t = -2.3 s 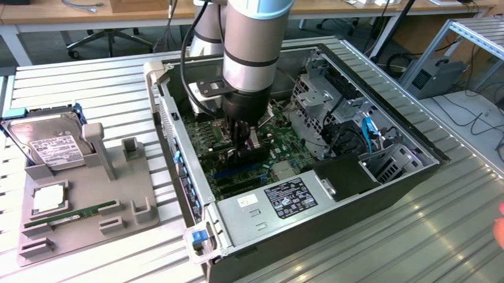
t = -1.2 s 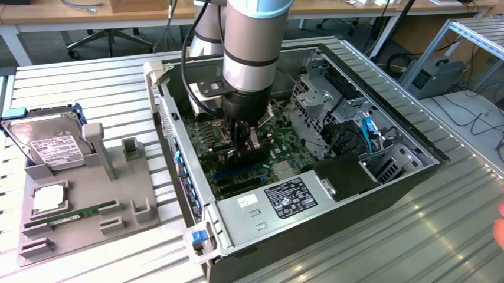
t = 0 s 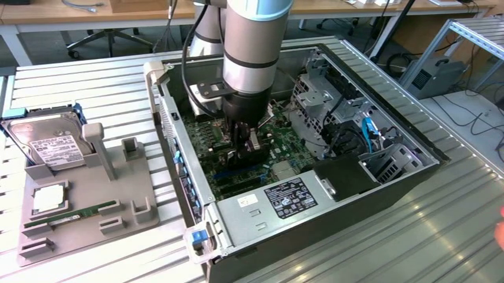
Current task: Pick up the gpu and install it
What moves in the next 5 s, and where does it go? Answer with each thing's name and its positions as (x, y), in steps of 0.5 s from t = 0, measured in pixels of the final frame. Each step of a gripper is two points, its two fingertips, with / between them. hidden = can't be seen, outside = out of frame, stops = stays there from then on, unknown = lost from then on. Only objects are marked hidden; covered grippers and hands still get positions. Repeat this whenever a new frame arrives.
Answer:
gripper: (236, 154)/(239, 160) (236, 154)/(239, 160) (236, 154)/(239, 160) (236, 153)/(240, 161) (235, 151)/(241, 163) (235, 150)/(241, 161) (236, 145)/(241, 156) (236, 141)/(242, 152) (238, 143)/(241, 148) (244, 144)/(244, 144) (250, 143)/(250, 143)

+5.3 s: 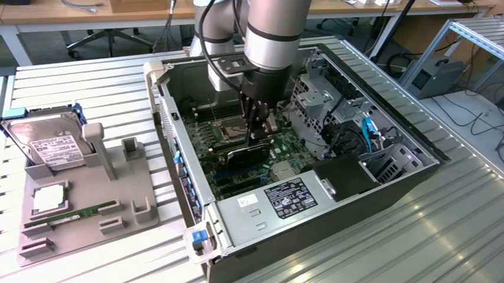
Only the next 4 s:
gripper: (251, 142)/(251, 142) (251, 142)/(251, 142) (249, 143)/(249, 143) (240, 146)/(240, 146) (235, 148)/(235, 148) (227, 149)/(227, 149) (220, 151)/(220, 152) stops

